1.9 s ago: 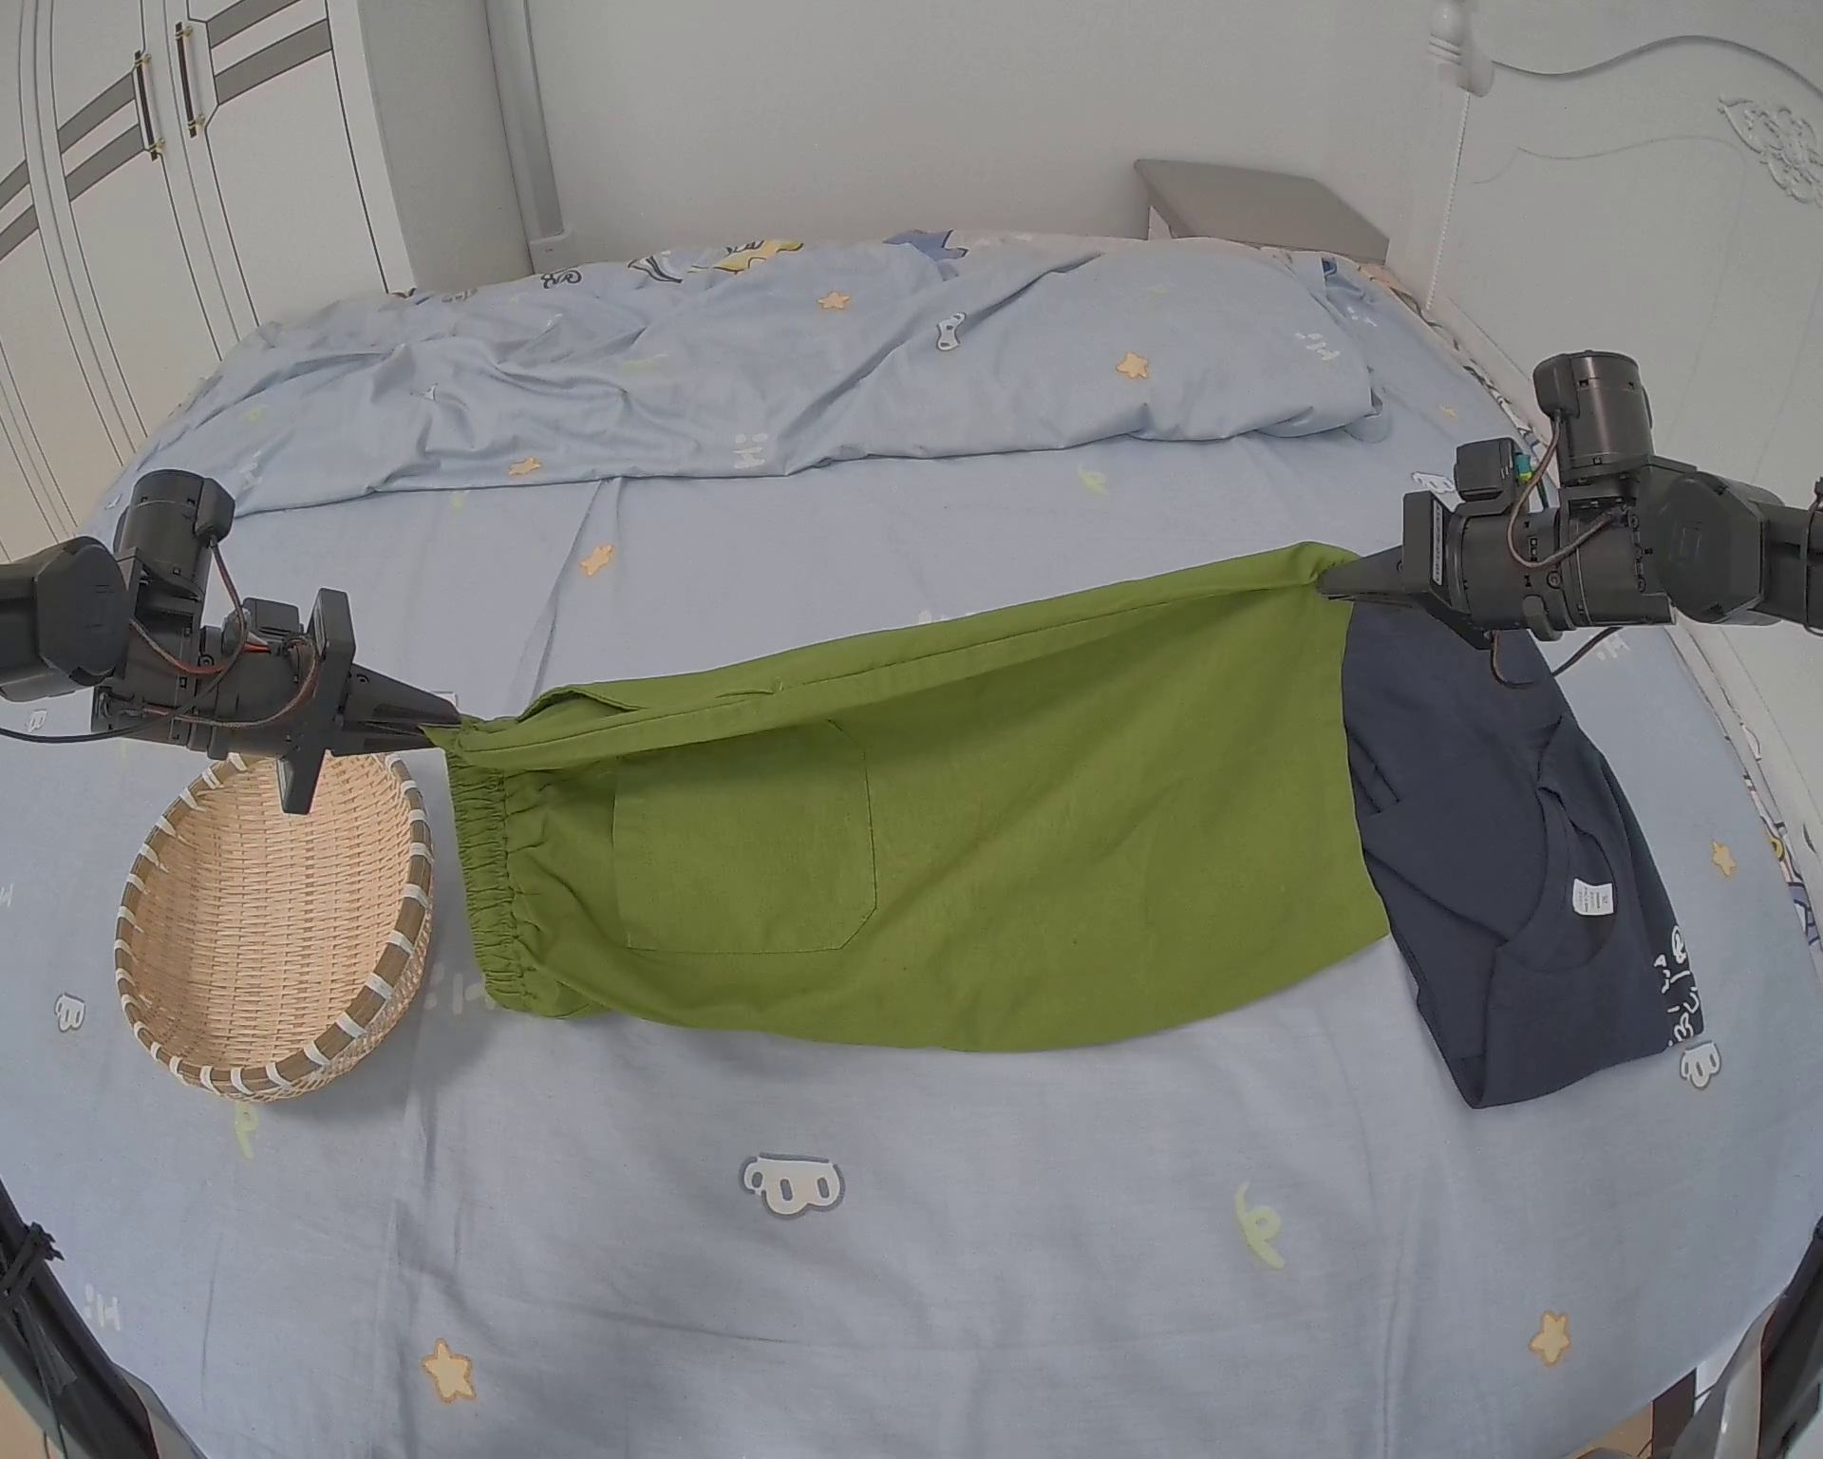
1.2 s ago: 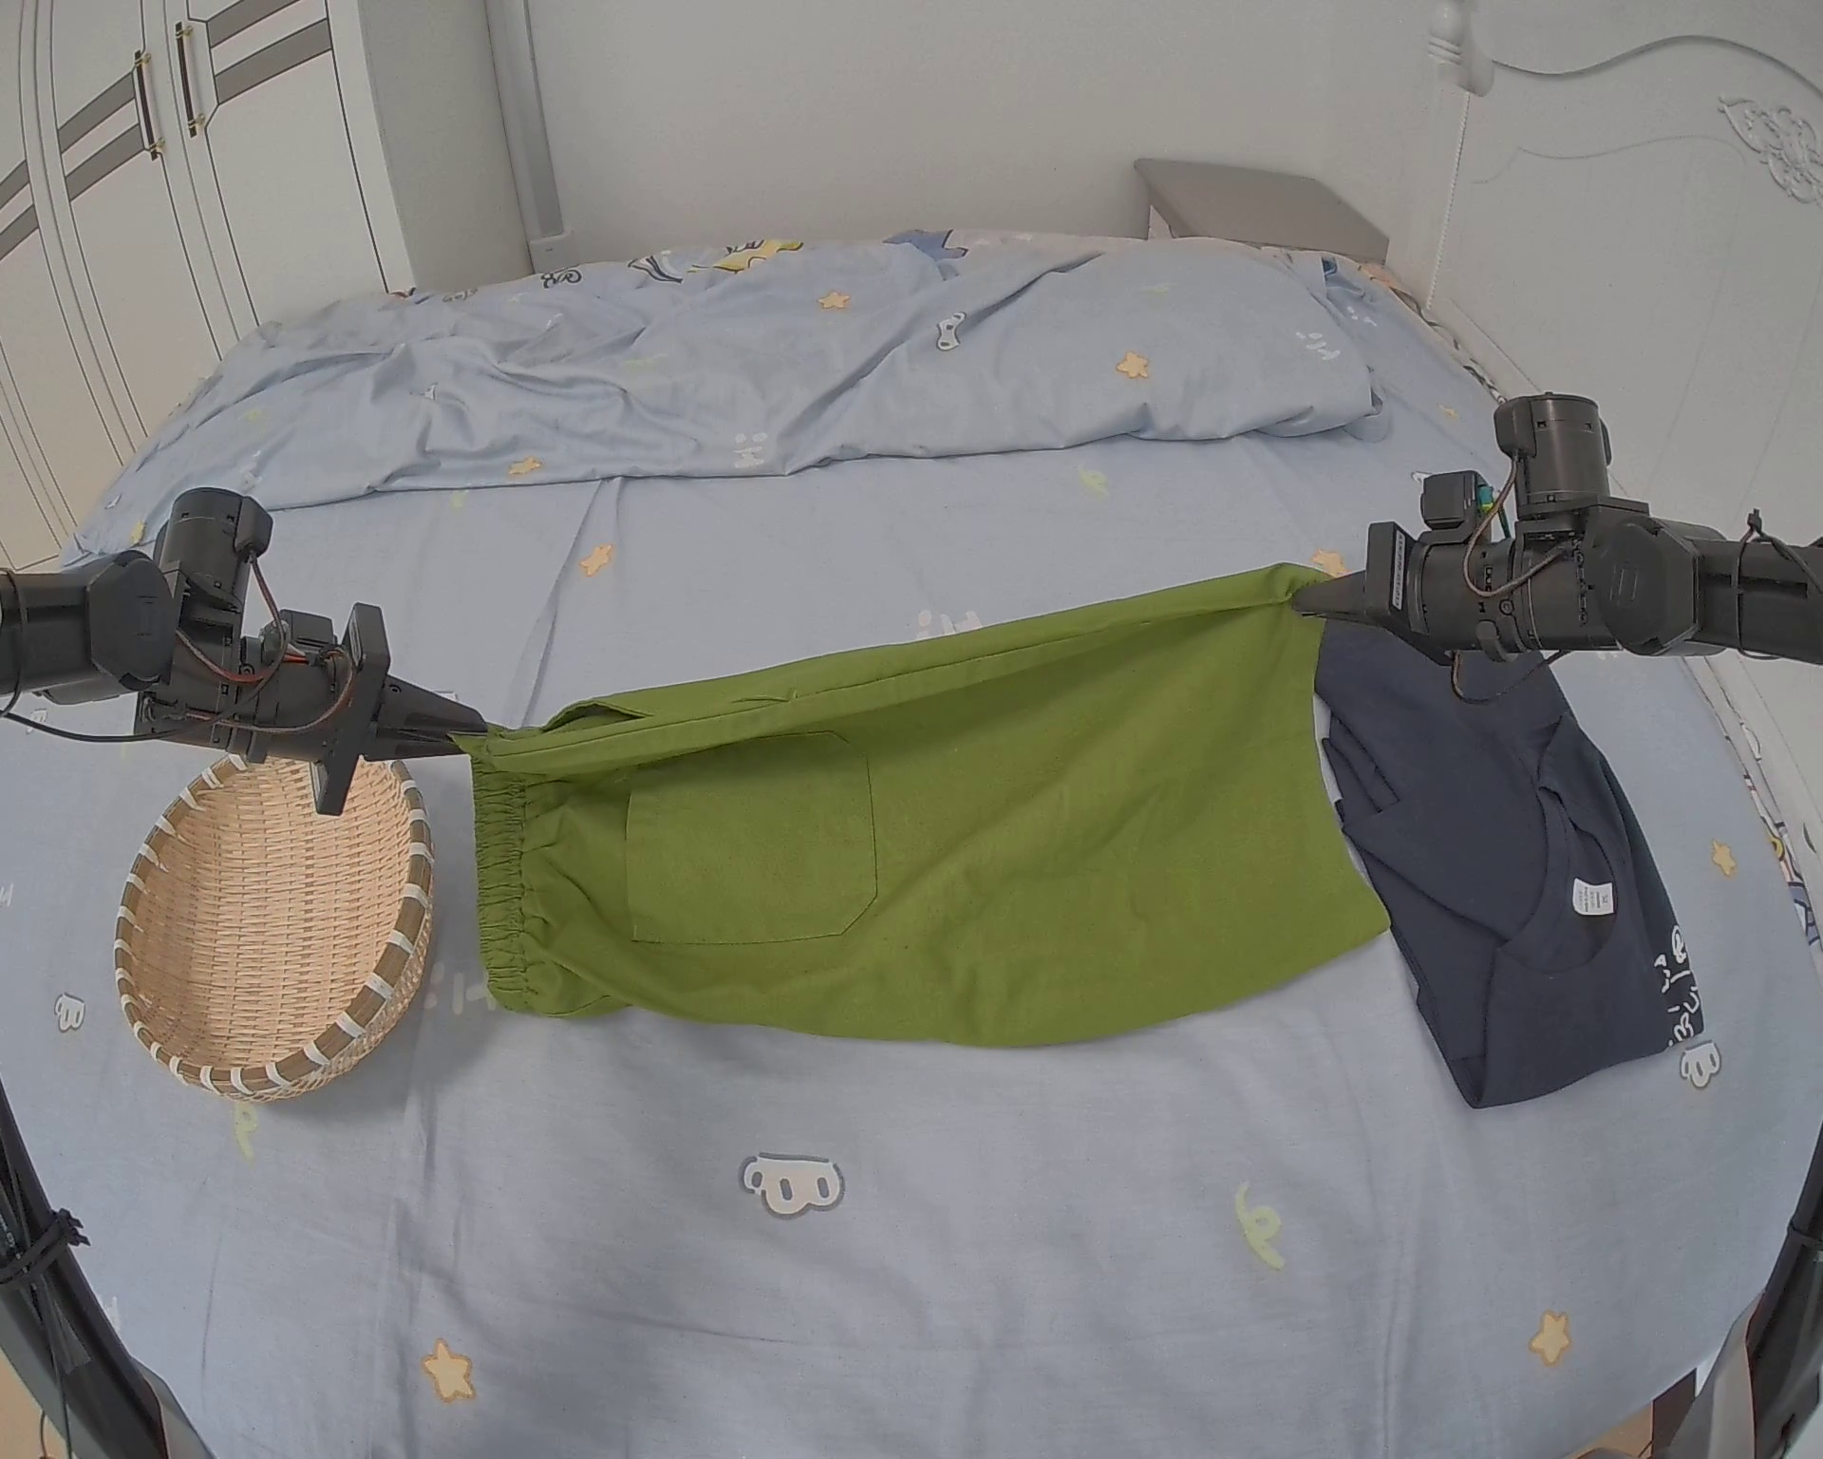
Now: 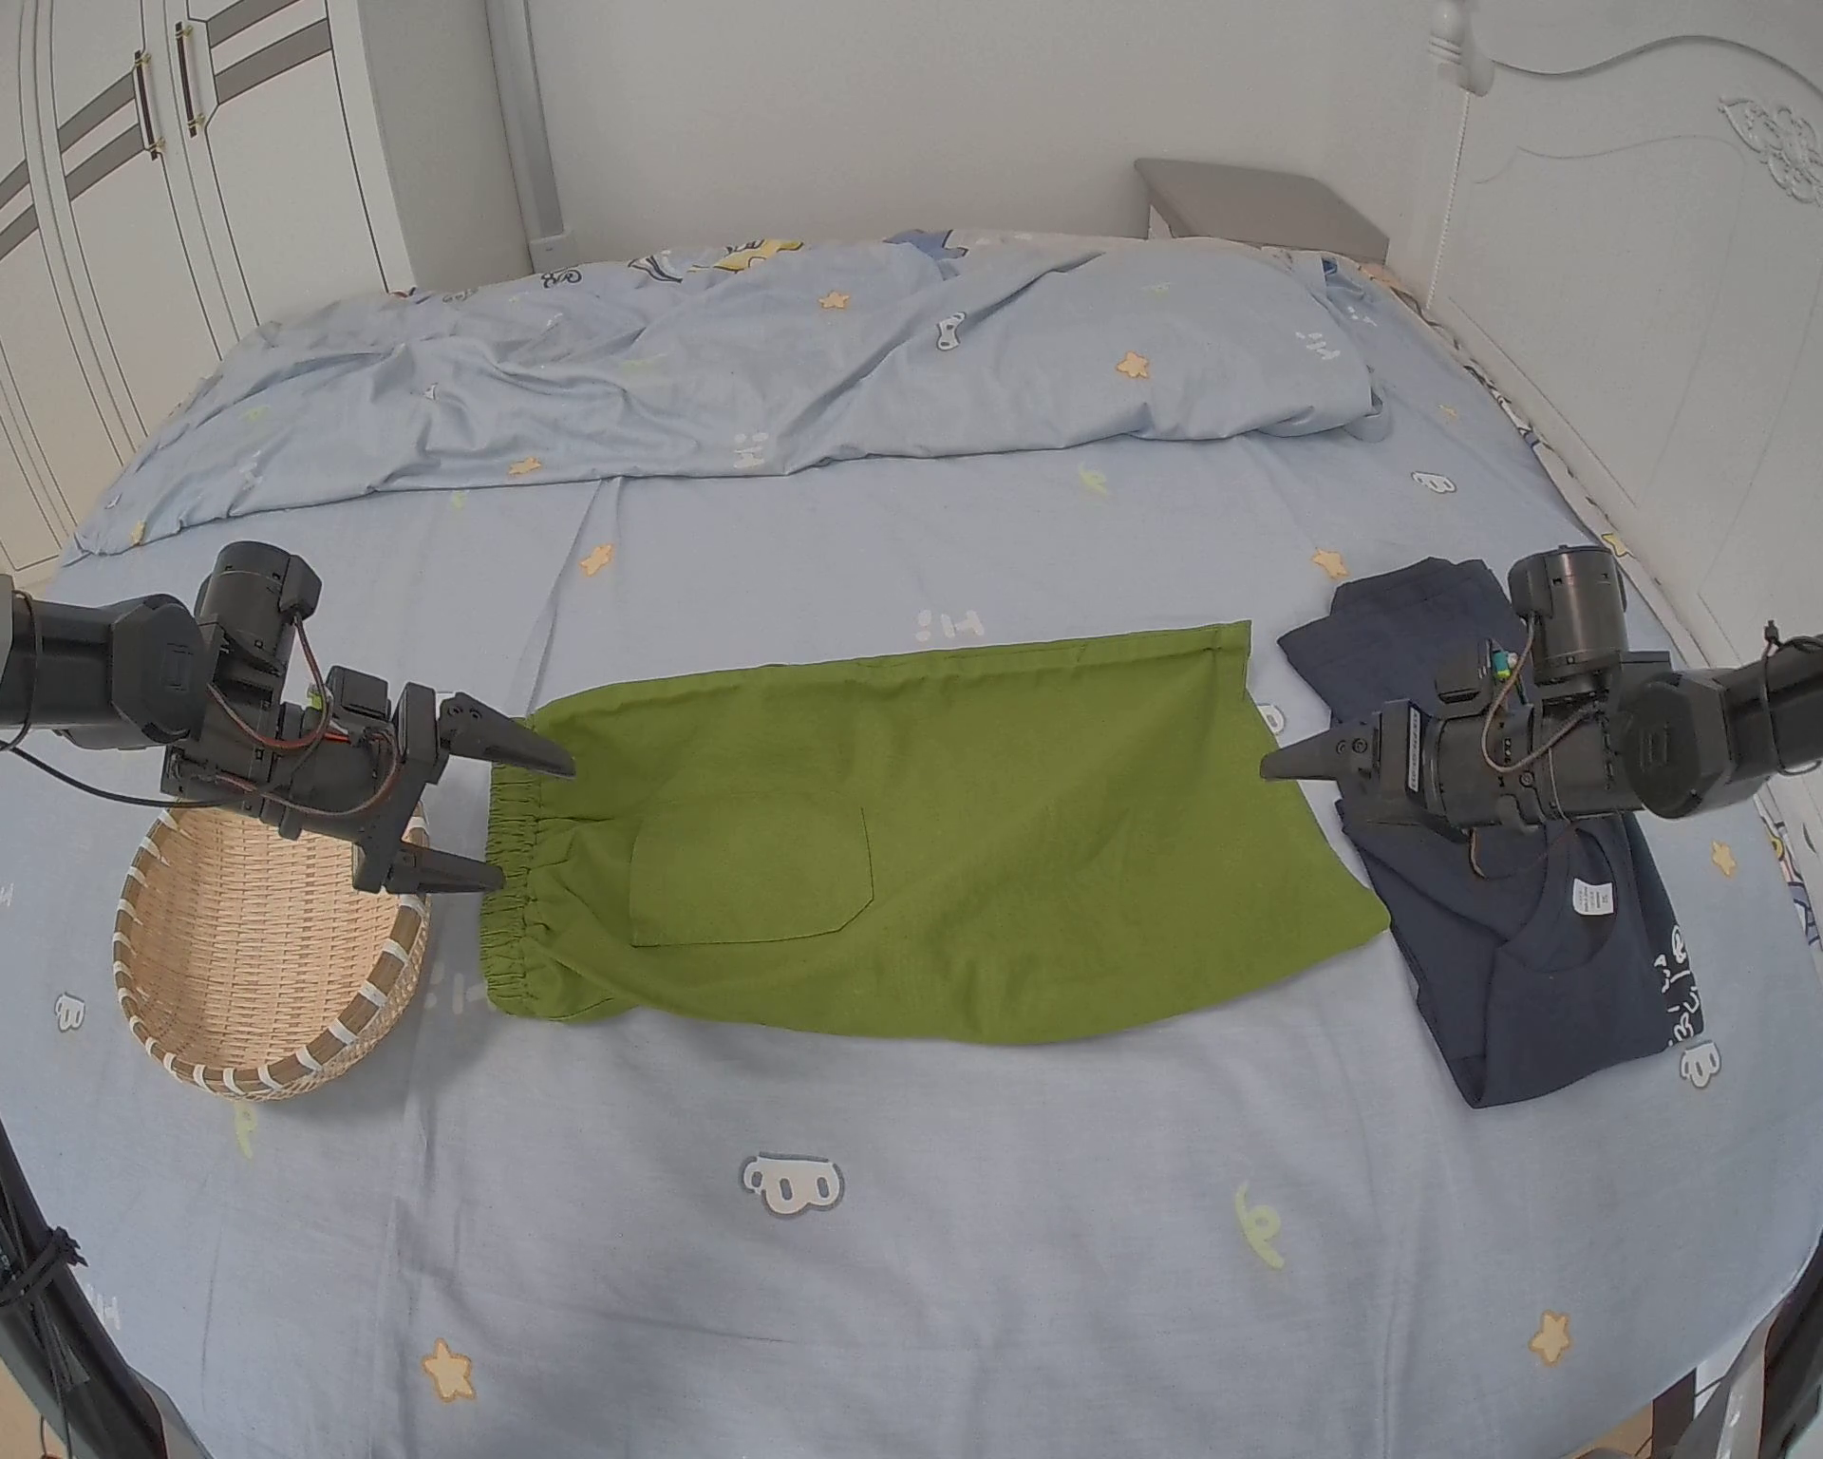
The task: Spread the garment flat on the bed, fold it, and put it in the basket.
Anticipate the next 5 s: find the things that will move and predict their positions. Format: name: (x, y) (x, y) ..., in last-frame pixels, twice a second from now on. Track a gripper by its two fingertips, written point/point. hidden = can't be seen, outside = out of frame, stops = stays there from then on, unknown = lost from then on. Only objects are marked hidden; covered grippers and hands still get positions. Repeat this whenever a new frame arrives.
wicker basket: (273, 918) (262, 913) (239, 916) (218, 924) stops
robot's left gripper: (495, 867)/(559, 760) (523, 954)/(594, 855) (494, 939)/(559, 846) (498, 948)/(564, 878) (524, 947)/(585, 883) (544, 938)/(598, 864) (569, 904)/(577, 892) (544, 856)/(551, 842) stops
robot's right gripper: (1257, 775)/(1339, 811) (1283, 813)/(1362, 852) (1268, 833)/(1349, 865) (1263, 842)/(1344, 871) (1262, 844)/(1344, 875) (1261, 847)/(1343, 877) (1263, 850)/(1344, 881) (1277, 888)/(1355, 925) (1265, 894)/(1336, 935) (1252, 890)/(1303, 942) (1301, 925)/(1306, 931)

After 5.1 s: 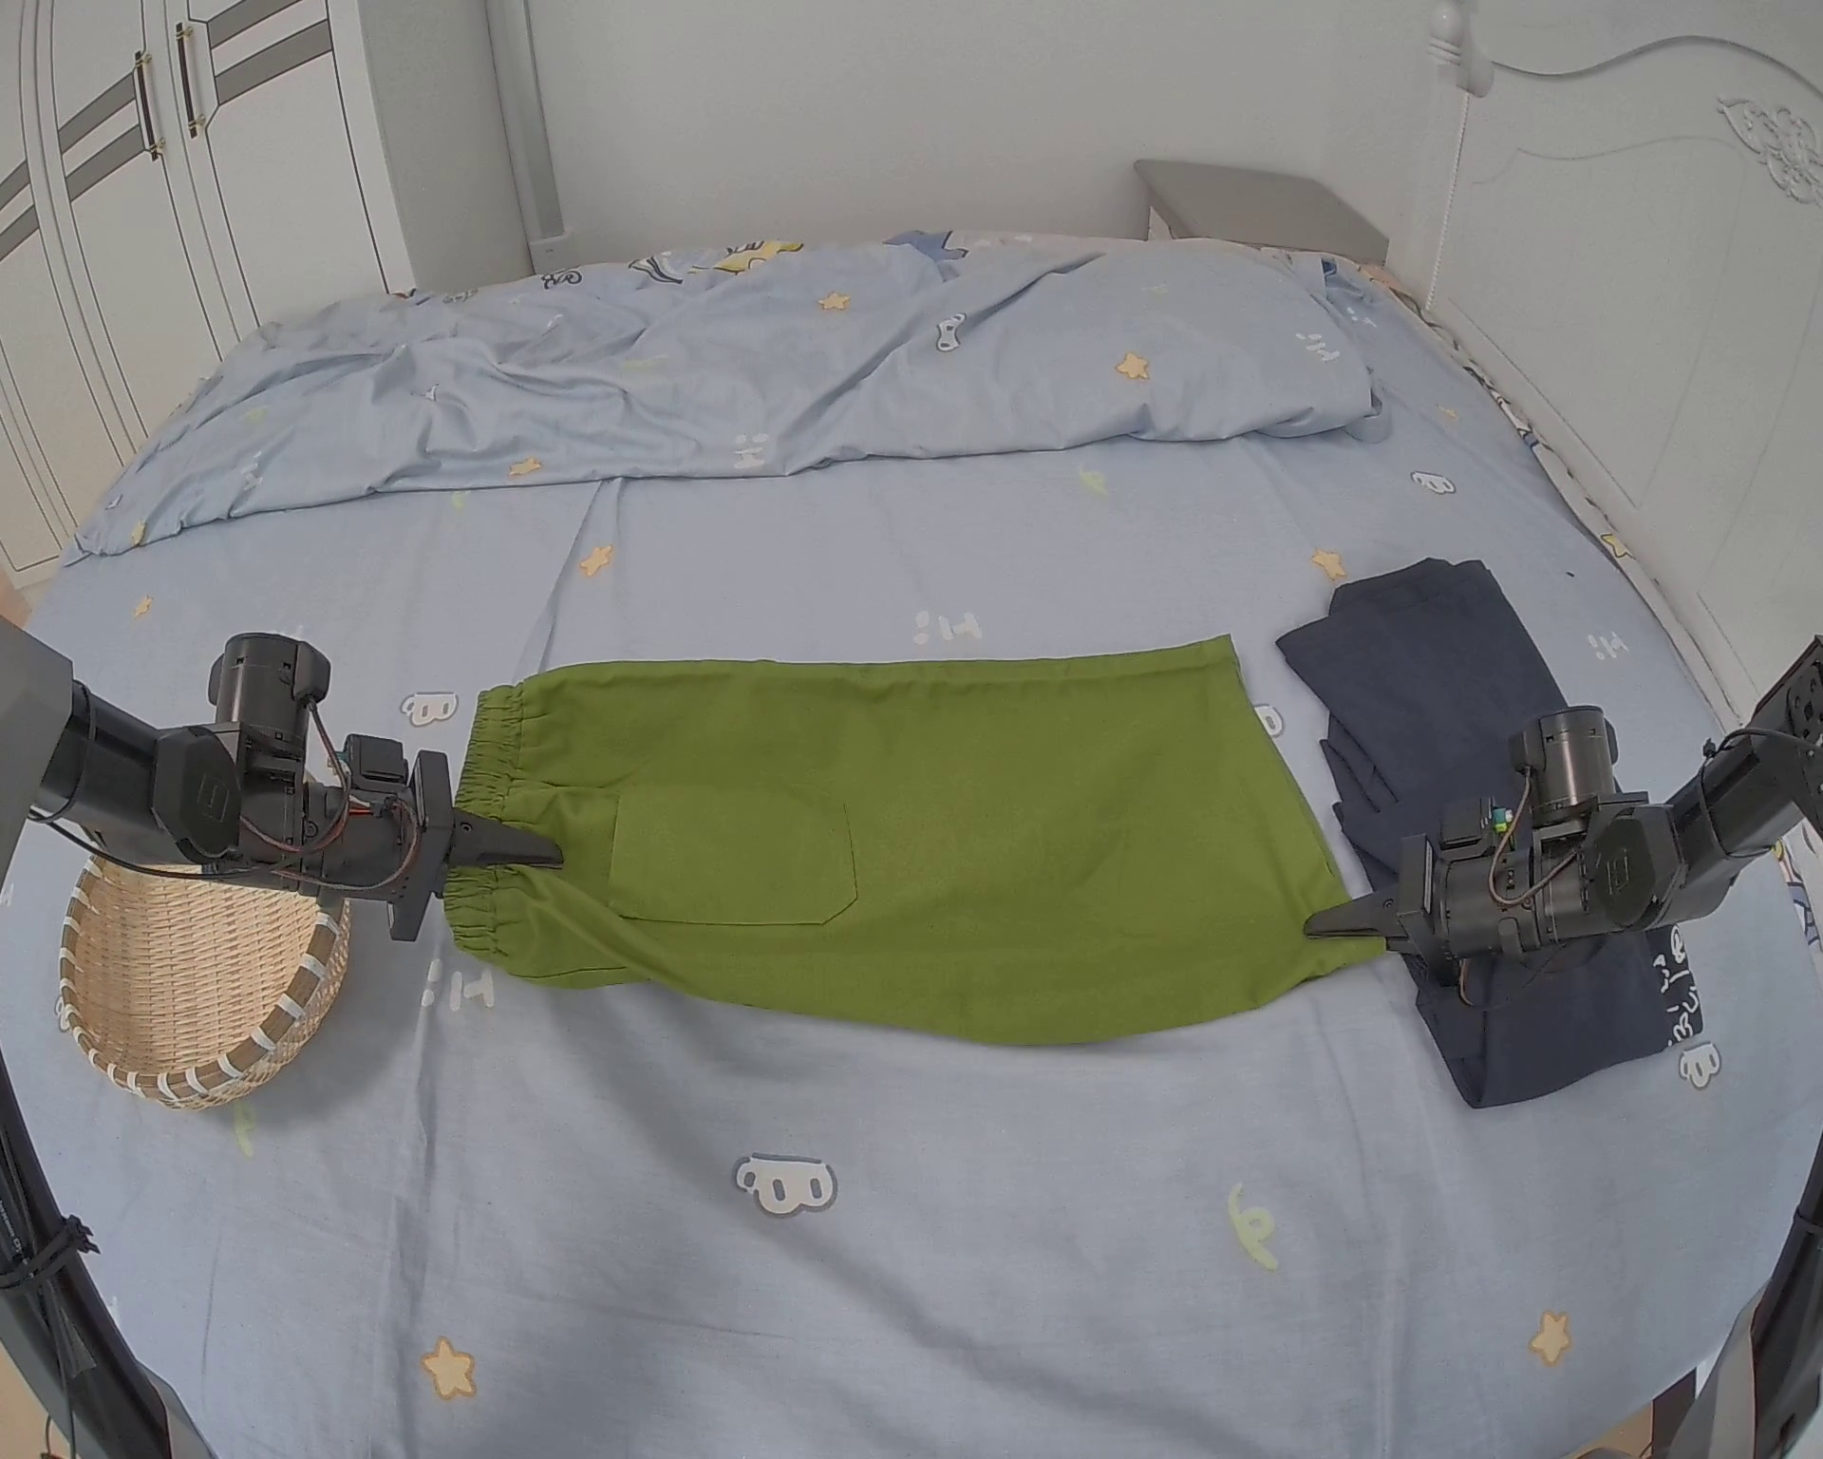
green shorts: (897, 841) (897, 977) (900, 1131) (889, 1151) (840, 1164) (804, 1171) (855, 1170) (905, 1169) (946, 1176) (981, 1190) (1016, 1203)
robot's left gripper: (538, 862)/(546, 847) (493, 979)/(501, 967) (459, 1152)/(468, 1144) (443, 1166)/(452, 1159) (387, 1137)/(399, 1133) (297, 1090)/(312, 1090) (383, 1017)/(404, 1018) (705, 1010)/(738, 1017) (921, 1118)/(959, 1129) (1036, 1166)/(1073, 1178) (1054, 1080)/(1294, 1109)
robot's right gripper: (1307, 930)/(1312, 937) (1338, 1083)/(1344, 1087) (1358, 1266)/(1364, 1265) (1349, 1297)/(1373, 1292) (1381, 1149)/(1428, 1156) (1515, 889)/(1530, 917) (1567, 834)/(1568, 859) (1572, 840)/(1571, 862) (1536, 840)/(1547, 862) (1527, 849)/(1540, 871) (1524, 852)/(1538, 874)

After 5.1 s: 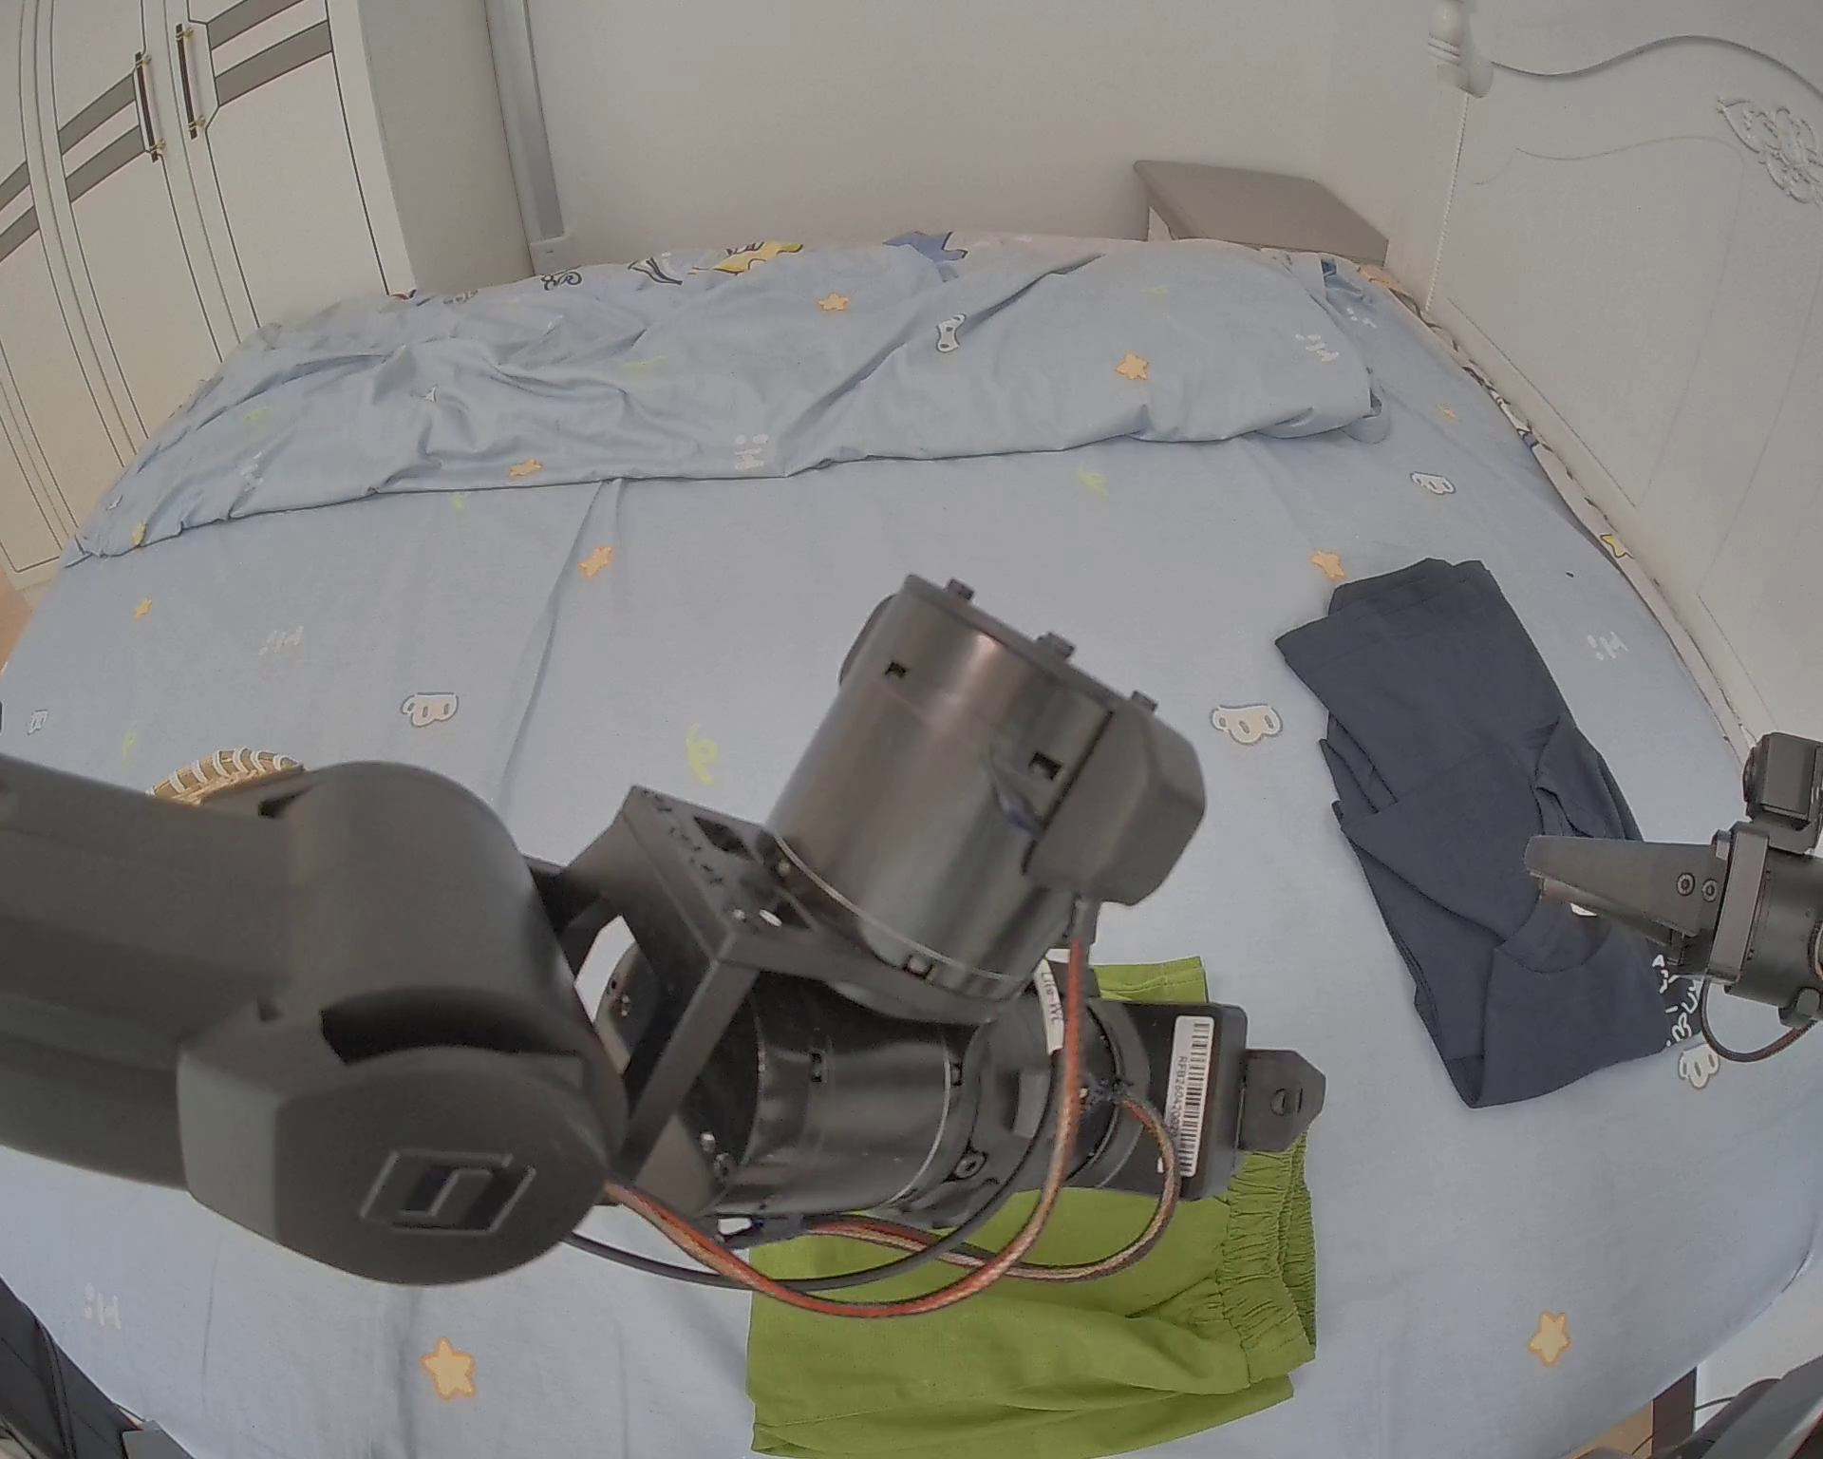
green shorts: (1023, 1205) (1023, 1205) (1023, 1205) (1023, 1205) (1015, 1192) (934, 1127) (815, 1075) (800, 1063) (790, 1073) (723, 1012) (701, 988)
wicker basket: (208, 929) (208, 929) (208, 929) (208, 929) (208, 929) (208, 929) (208, 928) (208, 924) (220, 889) (224, 884) (276, 891)
robot's left gripper: (1063, 1059)/(1301, 1076) (752, 1074)/(906, 1026) (713, 1156)/(827, 1117) (797, 1221)/(918, 1204) (899, 1241)/(966, 1235) (835, 1118)/(846, 1115) (717, 1036)/(727, 1030) (717, 1020)/(727, 1014) (705, 1062)/(715, 1060) (645, 964)/(655, 959) (628, 915)/(638, 909)
robot's right gripper: (1521, 859)/(1534, 879) (1441, 987)/(1454, 981) (1431, 1007)/(1449, 1002) (1443, 1002)/(1457, 996) (1446, 992)/(1463, 988) (1446, 981)/(1462, 983) (1457, 973)/(1468, 976) (1456, 972)/(1469, 975) (1458, 968)/(1472, 972) (1451, 973)/(1468, 976) (1444, 984)/(1462, 986)

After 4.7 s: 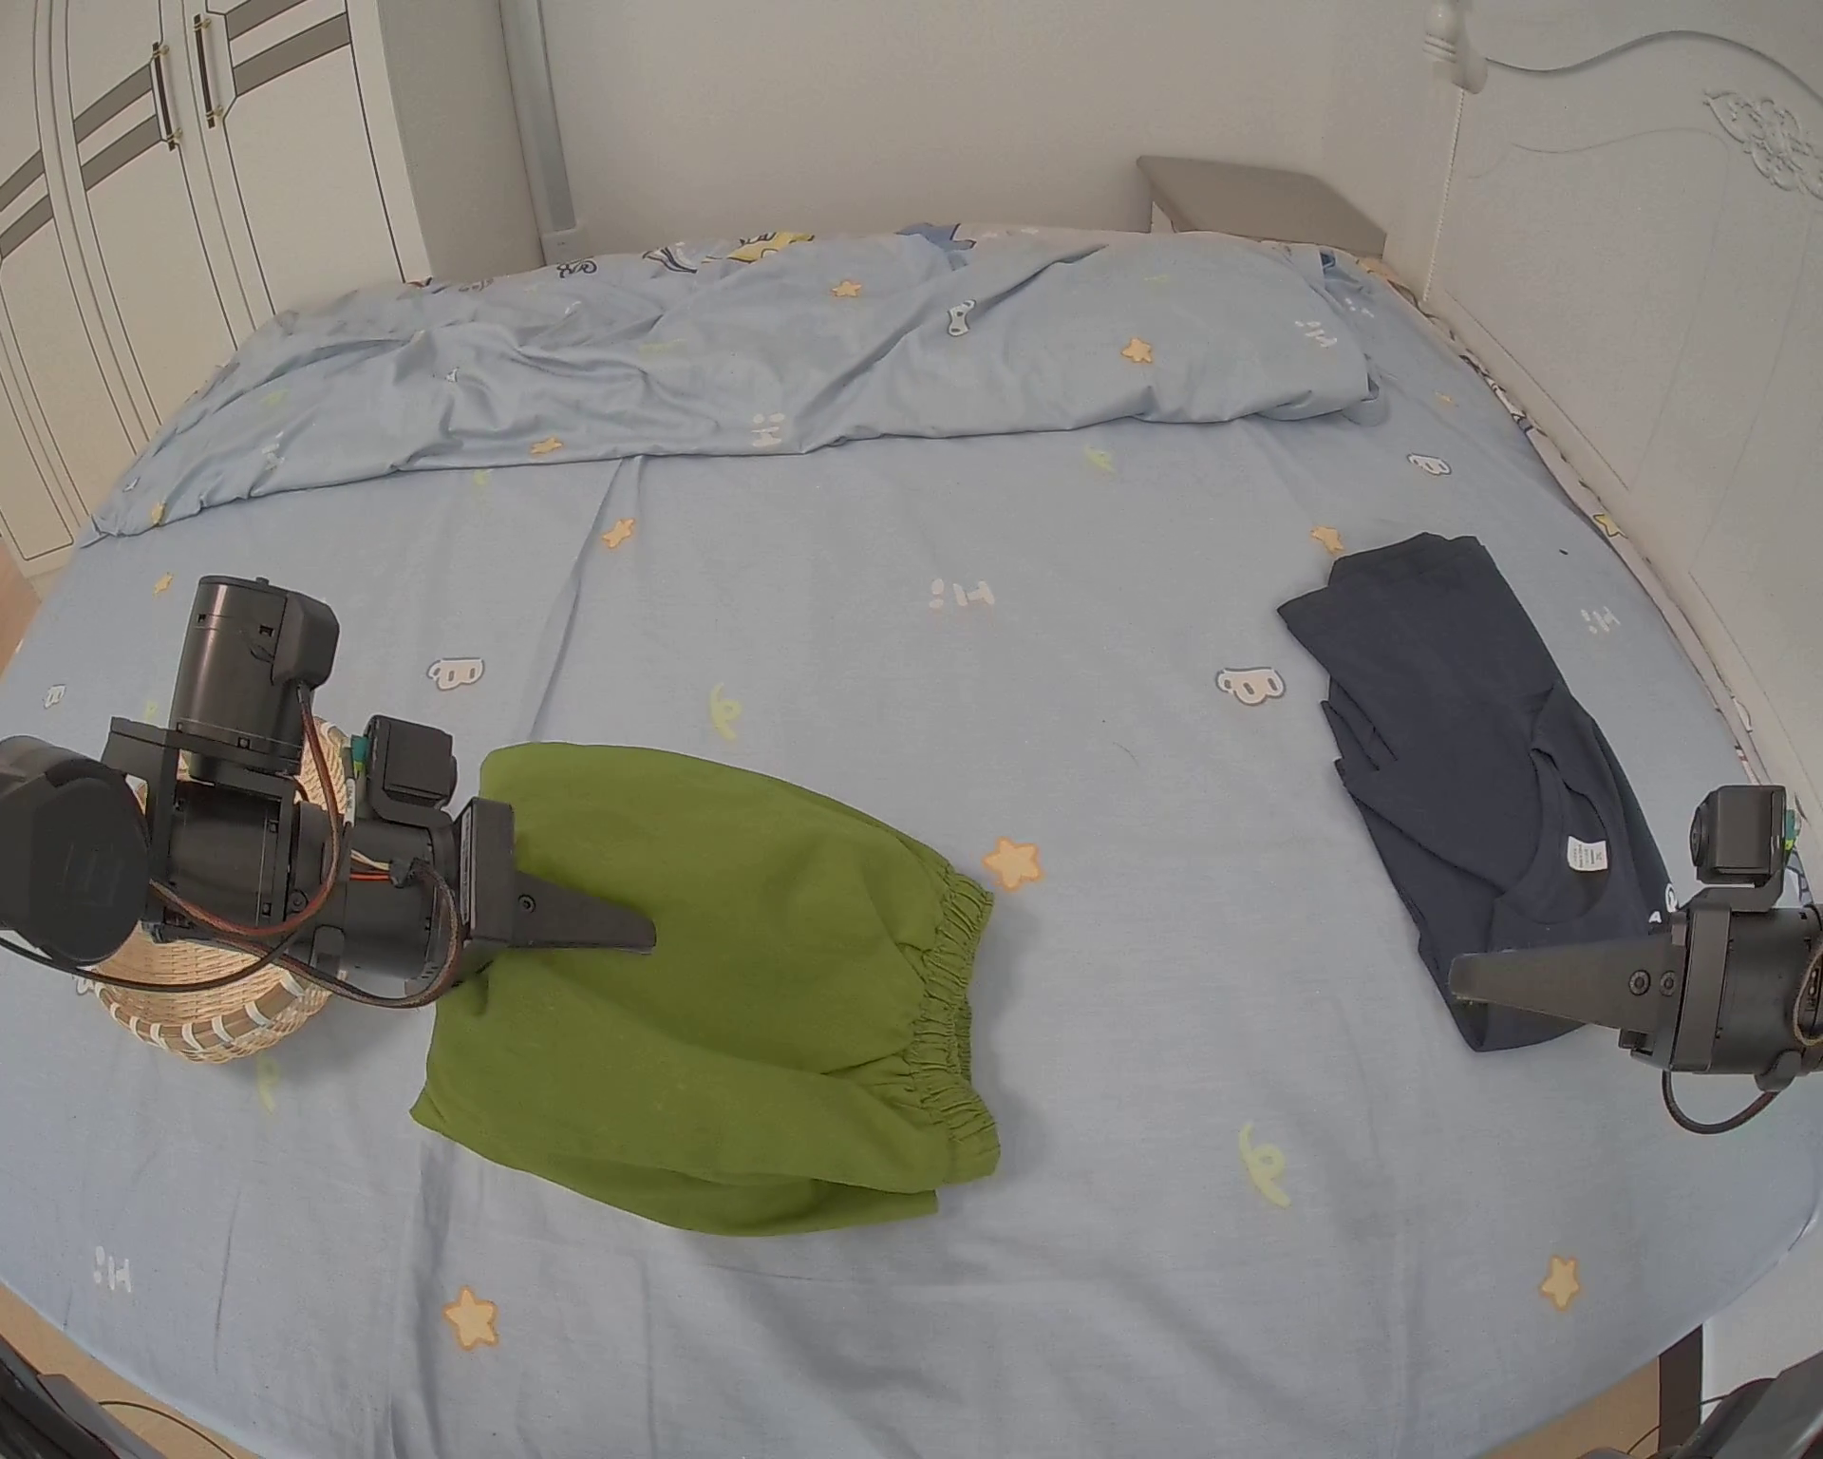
green shorts: (706, 986) (698, 989) (724, 994) (758, 980) (603, 813) (505, 802) (457, 884) (465, 919) (469, 913) stops
wicker basket: (234, 886) (305, 895) (402, 909) (424, 929) stops
robot's left gripper: (630, 923)/(640, 917) (632, 918)/(642, 912) (674, 934)/(685, 929) (732, 854)/(744, 852) (582, 643)/(593, 638) (389, 642)/(397, 635) (350, 832)/(358, 825) (365, 965)/(374, 957) (396, 976)/(405, 969) (328, 983)/(425, 907) (256, 915)/(358, 820)
robot's right gripper: (1446, 981)/(1463, 983) (1442, 987)/(1461, 988) (1443, 979)/(1463, 981) (1430, 993)/(1457, 990) (1428, 996)/(1456, 990) (1430, 995)/(1457, 988) (1420, 1011)/(1449, 999) (1409, 1036)/(1438, 1018) (1375, 1058)/(1421, 1036) (1372, 1061)/(1419, 1037) (1399, 1081)/(1437, 1035)

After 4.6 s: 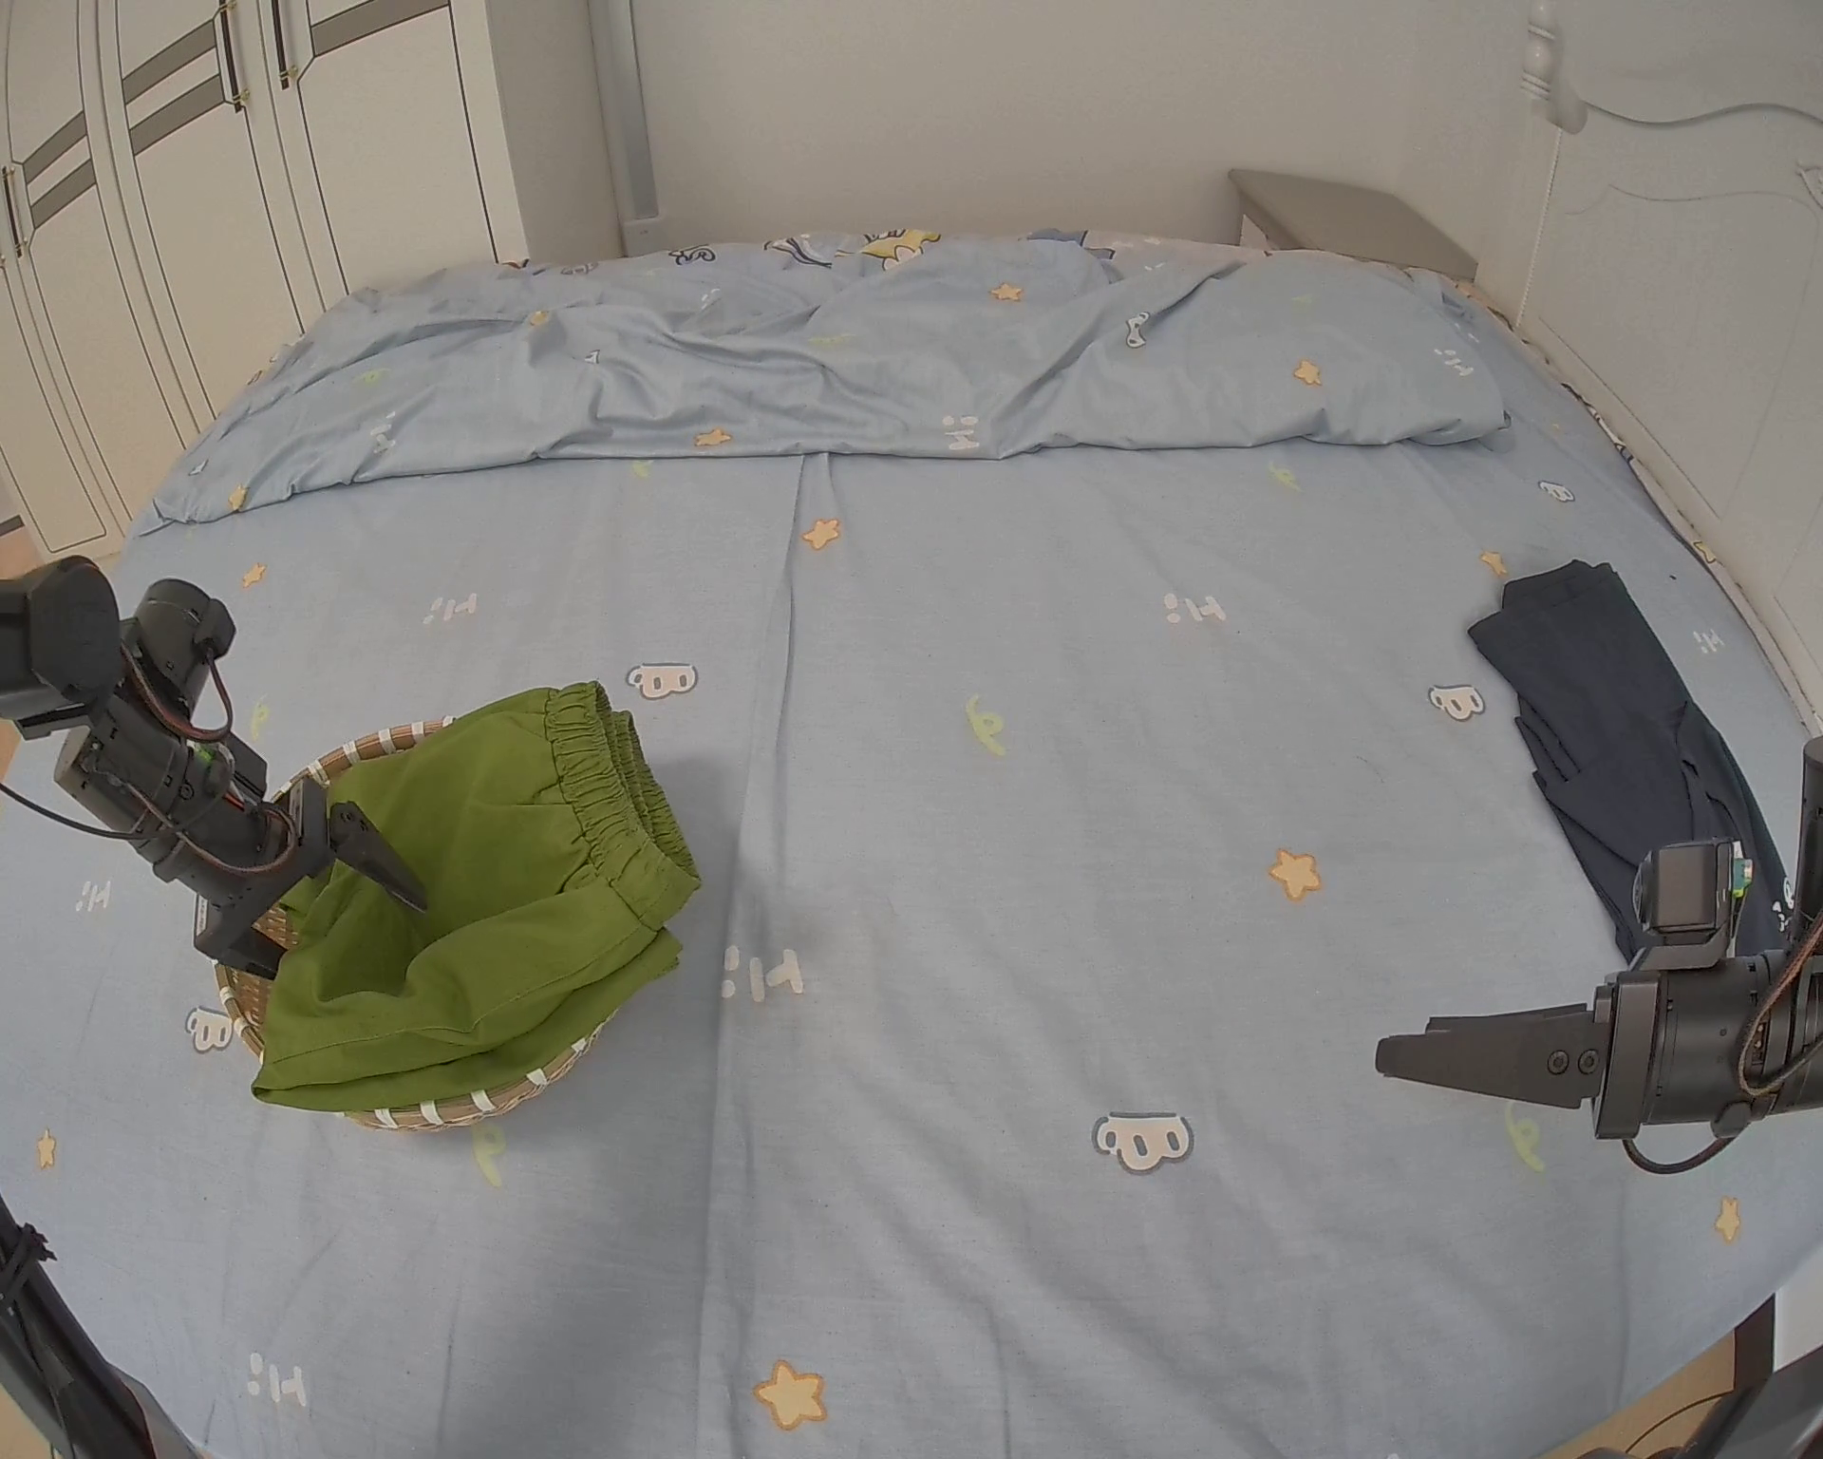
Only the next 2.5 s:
robot's left gripper: (315, 971)/(413, 892) (238, 911)/(341, 813) (90, 1021)/(147, 976) (103, 1276)/(206, 1386) (69, 1210)/(199, 1287) (90, 1224)/(222, 1305)
robot's right gripper: (1373, 1061)/(1420, 1037) (1431, 1108)/(1458, 1045) (1586, 1351)/(1607, 1209) (1648, 1384)/(1695, 1250) (1744, 1202)/(1819, 1149) (1737, 1194)/outside

